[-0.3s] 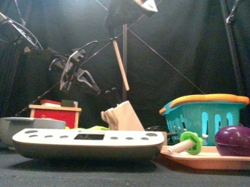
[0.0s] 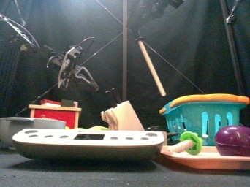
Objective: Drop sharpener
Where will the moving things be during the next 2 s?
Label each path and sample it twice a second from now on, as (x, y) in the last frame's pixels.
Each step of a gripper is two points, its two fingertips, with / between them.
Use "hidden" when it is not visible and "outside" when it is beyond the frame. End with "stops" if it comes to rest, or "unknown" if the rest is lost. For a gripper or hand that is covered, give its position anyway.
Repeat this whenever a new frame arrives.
sharpening rod with black handle: (148, 61) (180, 110) (198, 140) (198, 144) (198, 144)
robot's right gripper: (132, 22)/(141, 26) (170, 87)/(177, 87) (170, 96)/(183, 97) (172, 101)/(185, 102) (175, 107)/(188, 107)

